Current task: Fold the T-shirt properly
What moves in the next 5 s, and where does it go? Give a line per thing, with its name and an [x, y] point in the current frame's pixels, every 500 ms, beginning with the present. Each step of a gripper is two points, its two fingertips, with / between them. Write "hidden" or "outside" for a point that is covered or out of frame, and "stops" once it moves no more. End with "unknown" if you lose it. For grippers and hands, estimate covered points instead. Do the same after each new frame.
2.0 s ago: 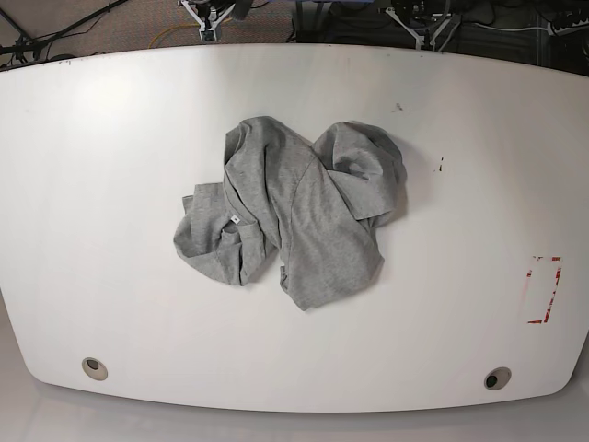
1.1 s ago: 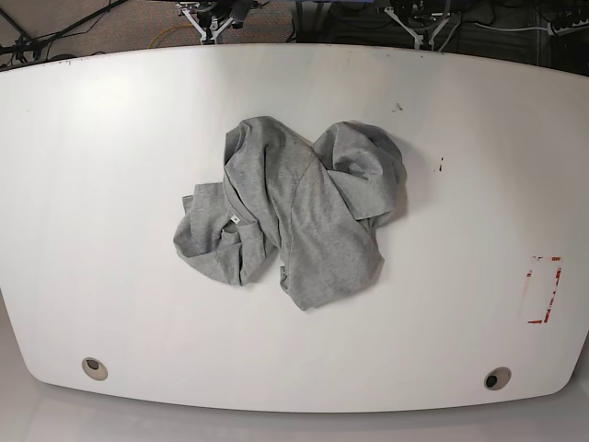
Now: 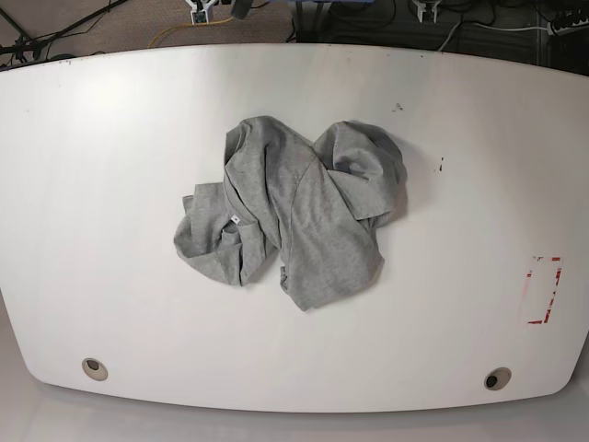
robot's left gripper: outside outside outside [495, 15]/[474, 10] [520, 58]/[499, 56] [521, 73]/[500, 72] [517, 83]/[497, 83] [521, 111]/[500, 112] [514, 124]/[493, 125] [453, 155]/[432, 151] [424, 164]/[383, 154]
robot's right gripper: [225, 3]/[215, 3] outside outside outside [190, 74]/[177, 75] [221, 142]/[199, 150] [222, 178]/[193, 187] [237, 136]/[210, 143] [256, 150]/[233, 155] [234, 149]/[233, 149] [229, 138]/[227, 138]

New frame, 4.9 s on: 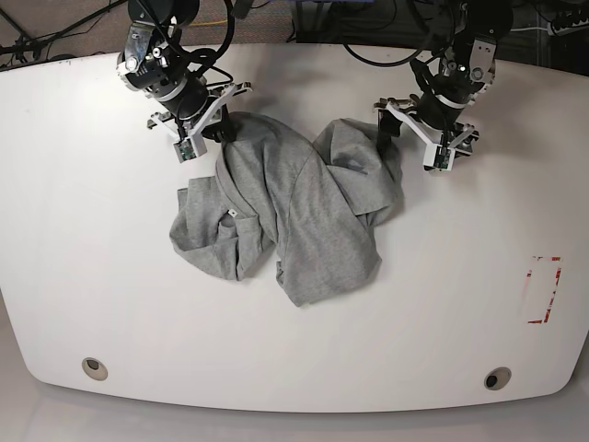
grey T-shirt: [293, 206] [289, 203] [298, 208] [343, 227] [351, 298] [360, 370] [365, 364] [337, 284] [324, 240] [327, 228] [327, 228]
robot's left gripper: [427, 166]/[386, 156] [388, 172]/[350, 159] [418, 189]/[416, 188] [487, 236]/[484, 234] [535, 334]/[532, 333] outside [567, 362]/[564, 362] [529, 242]/[526, 241] [519, 178]/[516, 176] [518, 163]/[516, 162] [516, 153]/[514, 152]
robot's right gripper: [229, 139]/[227, 140] [229, 137]/[227, 137] [214, 168]/[212, 169] [209, 251]/[208, 252] [186, 354]/[185, 354] outside [113, 407]/[112, 408] [145, 266]/[144, 266] [151, 201]/[150, 201] [179, 180]/[148, 188] [213, 134]/[178, 144]

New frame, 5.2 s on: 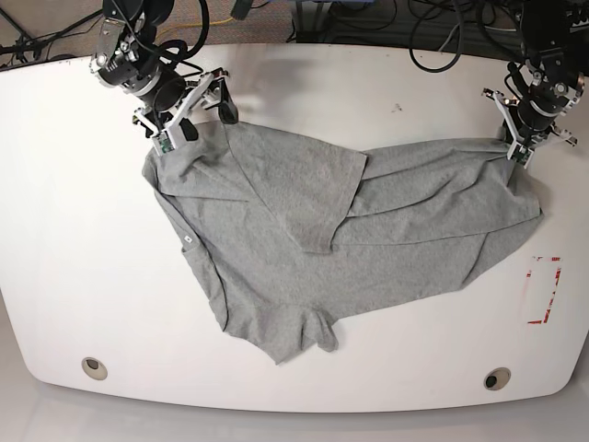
grey T-shirt: [327, 227] [329, 226] [329, 226] [329, 227] [328, 225] [325, 213] [322, 200] [319, 199] [319, 199] [324, 197] [324, 197]
robot's left gripper: [514, 150]/[512, 149] [521, 156]/[519, 155] [522, 158]/[520, 157] [522, 158]/[519, 157] [522, 159]/[520, 157] [539, 165]/[537, 164] [536, 165]/[529, 162] [566, 183]/[537, 178] [563, 206]/[536, 202] [548, 212]/[522, 209] [518, 213]/[493, 211]
robot's right gripper: [227, 126]/[192, 138] [212, 126]/[181, 125] [232, 140]/[210, 132] [228, 149]/[224, 147] [205, 134]/[203, 134] [152, 123]/[151, 123] [138, 134]/[137, 133] [139, 134]/[137, 134] [142, 136]/[141, 135] [144, 138]/[142, 138] [143, 143]/[142, 143]

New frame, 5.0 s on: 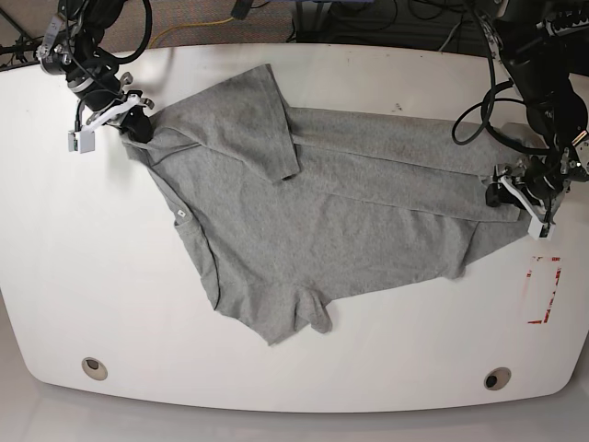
grey T-shirt: [324, 197] [325, 198] [333, 204] [350, 224] [365, 282] [368, 355] [350, 382] [328, 341] [319, 275] [319, 221] [324, 199]
robot's left gripper: [519, 211]/[494, 209] [514, 214]/[497, 212] [523, 239]/[522, 239] [540, 279]/[539, 279] [558, 350]/[556, 350] [585, 438]/[583, 438] outside [555, 397]/[554, 396] [531, 265]/[530, 265] [546, 167]/[545, 167] [554, 134]/[553, 134]
robot's right gripper: [143, 143]/[142, 143] [144, 142]/[143, 142] [143, 151]/[142, 151] [142, 211]/[140, 211] [114, 318]/[113, 318] outside outside [66, 360]/[65, 360] [112, 247]/[111, 247] [127, 159]/[125, 159] [129, 129]/[128, 130]

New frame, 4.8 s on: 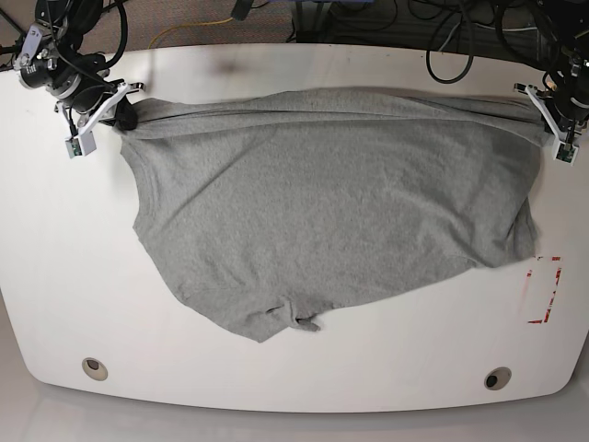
grey T-shirt: [324, 197] [325, 203] [326, 209] [327, 211] [327, 211] [327, 211] [325, 208] [322, 210] stops
robot's left gripper: [554, 136]/[553, 136] [557, 154]/[556, 154] [541, 180]/[540, 180] [547, 187]/[523, 178] [535, 185]/[511, 173] [518, 161]/[501, 151] [522, 166]/[504, 157] [531, 175]/[514, 165] [531, 172]/[514, 163] [541, 171]/[522, 166] [529, 139]/[502, 130]
robot's right gripper: [130, 130]/[128, 130] [134, 154]/[133, 154] [146, 194]/[145, 194] [154, 167]/[127, 165] [188, 144]/[160, 141] [186, 144]/[179, 143] [183, 132]/[183, 132] [164, 184]/[163, 184] [158, 217]/[144, 218] [132, 176]/[107, 179] [136, 169]/[113, 168]

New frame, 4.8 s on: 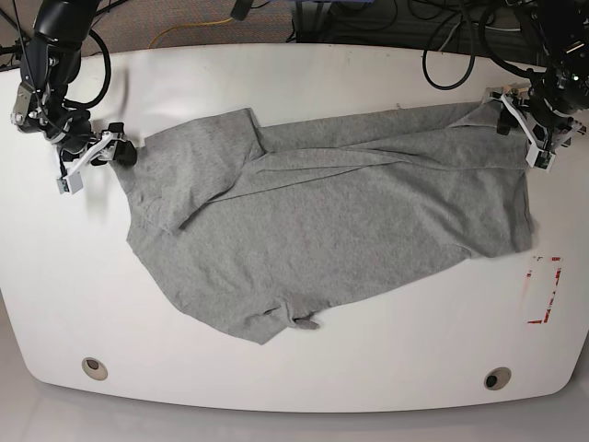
grey T-shirt: [320, 212] [320, 212] [320, 206] [317, 184] [313, 162] [313, 159] stops
robot's left gripper: [530, 148]/[504, 139] [526, 126]/[500, 117] [509, 121]/[503, 120] [537, 119]/[534, 118] [560, 131]/[547, 124] [576, 131]/[551, 118] [572, 154]/[546, 142] [576, 210]/[550, 202] [541, 238]/[519, 239] [562, 252]/[539, 255] [549, 246]/[527, 254]
robot's right gripper: [131, 167]/[108, 167] [141, 172]/[126, 171] [136, 168]/[134, 168] [132, 126]/[130, 126] [118, 98]/[115, 98] [114, 109]/[84, 113] [125, 178]/[96, 179] [150, 236]/[124, 235] [174, 252]/[149, 251] [207, 257]/[183, 257] [200, 254]/[197, 254]

